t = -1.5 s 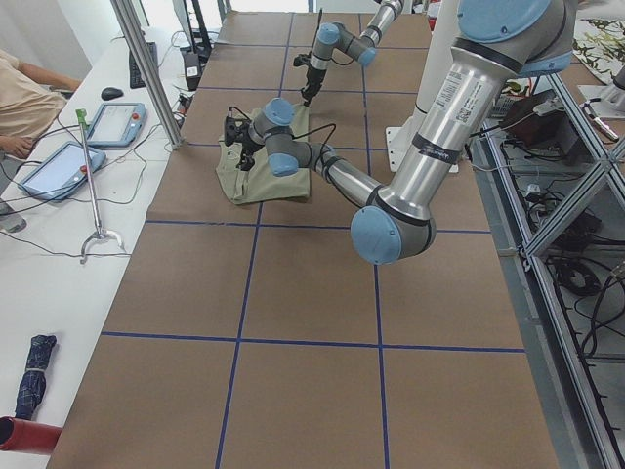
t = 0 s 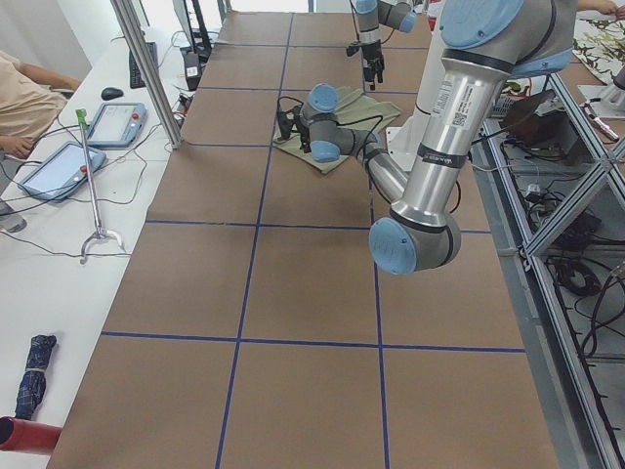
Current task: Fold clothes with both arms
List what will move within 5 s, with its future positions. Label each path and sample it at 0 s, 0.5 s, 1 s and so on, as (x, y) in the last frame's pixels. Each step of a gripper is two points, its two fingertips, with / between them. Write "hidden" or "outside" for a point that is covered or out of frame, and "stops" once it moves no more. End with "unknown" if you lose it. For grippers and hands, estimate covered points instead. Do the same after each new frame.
olive green shirt: (335, 127) (335, 127) (334, 127) (334, 127) (328, 132) (319, 140) (302, 149) (282, 158) stops
robot's left gripper: (301, 148)/(295, 125) (328, 167)/(320, 147) (333, 174)/(325, 158) (329, 174)/(323, 161) (322, 169)/(321, 167) (281, 171)/(281, 170) (223, 159)/(223, 158) (213, 158)/(212, 149) (227, 155)/(225, 139) (232, 155)/(231, 139) (234, 157)/(232, 141)
robot's right gripper: (374, 91)/(381, 84) (316, 84)/(328, 80) (299, 83)/(311, 80) (297, 85)/(310, 82) (296, 88)/(308, 84) (295, 88)/(308, 84) (295, 89)/(308, 85) (299, 97)/(310, 94) (319, 121)/(327, 115) (334, 134)/(335, 122) (338, 136)/(336, 126)

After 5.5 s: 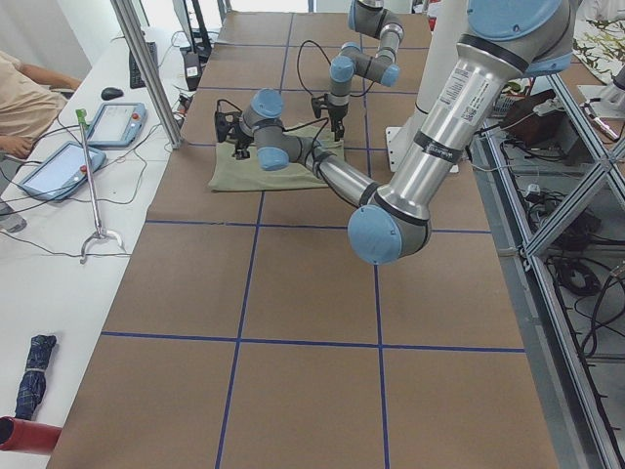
robot's right gripper: (337, 141)/(334, 132) (334, 145)/(330, 136) (334, 147)/(331, 137) (334, 151)/(330, 140) (335, 146)/(331, 135) (336, 130)/(332, 119) (334, 119)/(329, 108) (330, 120)/(327, 108) (324, 127)/(330, 117) (323, 128)/(332, 121) (325, 128)/(331, 123)

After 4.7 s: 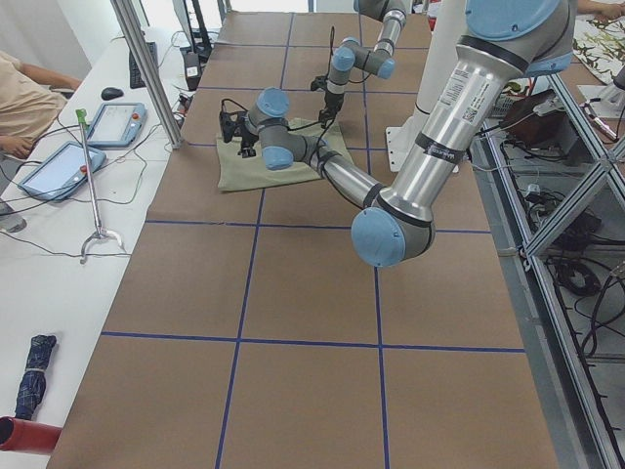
robot's left gripper: (240, 154)/(237, 138) (240, 154)/(237, 138) (241, 154)/(238, 138) (243, 154)/(239, 137) (284, 152)/(278, 136) (339, 169)/(330, 153) (360, 182)/(350, 168) (359, 182)/(352, 172) (356, 171)/(355, 171) (364, 148)/(364, 148) (329, 131)/(329, 131)
robot's right gripper: (324, 128)/(332, 121) (326, 128)/(331, 124) (327, 128)/(331, 125) (330, 127)/(331, 126) (339, 128)/(340, 127) (344, 128)/(345, 127) (345, 127)/(346, 127) (345, 127)/(346, 126) (346, 126)/(347, 125) (354, 113)/(354, 112) (325, 102)/(326, 102)

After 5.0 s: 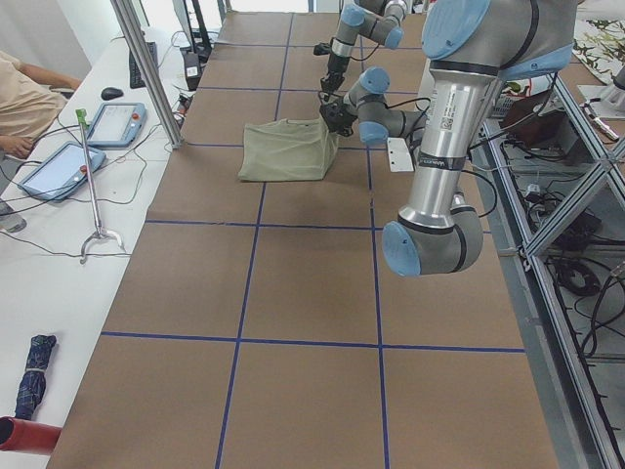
olive green shirt: (290, 149) (283, 150) (277, 151) (272, 152) stops
robot's left gripper: (331, 131)/(331, 131) (293, 137)/(293, 136) (260, 148)/(259, 148) (225, 166)/(223, 159) (211, 171)/(208, 155) (212, 174)/(212, 157) (205, 179)/(206, 161) (205, 178)/(206, 155) (205, 175)/(207, 151) stops
robot's right gripper: (327, 102)/(328, 102) (291, 108)/(293, 107) (266, 113)/(267, 113) (245, 108)/(253, 104) (232, 82)/(243, 74) (242, 95)/(252, 89) (267, 123)/(268, 122) (269, 138)/(269, 138) (268, 141)/(268, 141) (250, 124)/(250, 124) (241, 119)/(241, 119)

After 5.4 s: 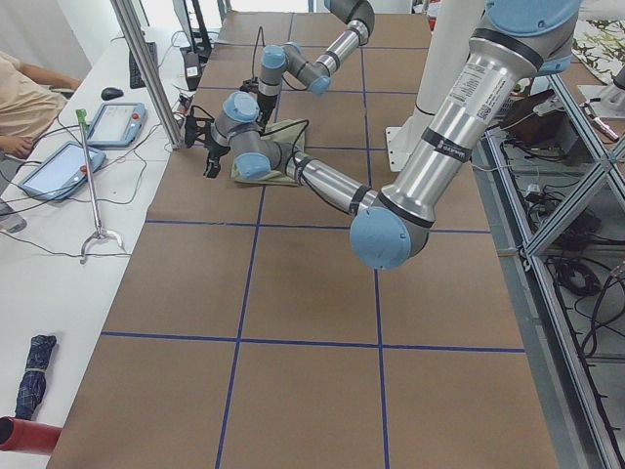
robot's left gripper: (206, 174)/(207, 149) (206, 174)/(207, 149) (208, 174)/(209, 149) (209, 174)/(210, 149) (211, 175)/(212, 150) (206, 195)/(213, 170) (175, 227)/(192, 202) (156, 252)/(182, 227) (167, 259)/(192, 232) (182, 270)/(204, 242) (208, 292)/(227, 261)
robot's right gripper: (263, 133)/(263, 133) (278, 143)/(278, 143) (269, 137)/(269, 137) (243, 117)/(243, 117) (237, 104)/(237, 104) (250, 68)/(250, 68) (262, 23)/(262, 23) (277, 1)/(277, 1) (280, 1)/outside (281, 3)/outside (283, 3)/outside

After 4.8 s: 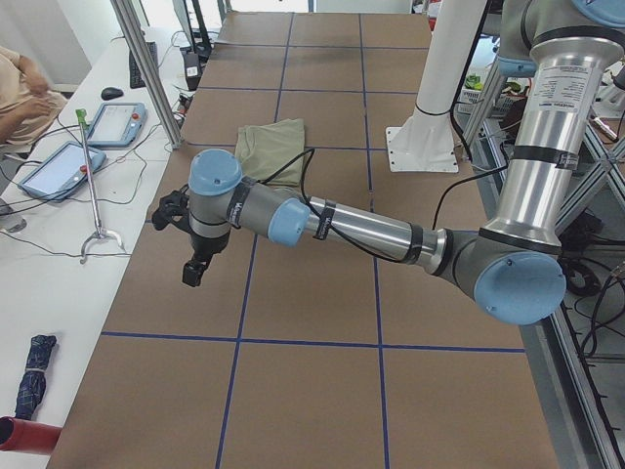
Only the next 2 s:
robot's left gripper: (198, 284)/(218, 254) (221, 302)/(240, 271) (229, 306)/(247, 274) (241, 309)/(255, 277) (249, 315)/(260, 281)
robot's right gripper: (282, 3)/outside (287, 5)/outside (289, 6)/outside (292, 8)/outside (294, 9)/outside

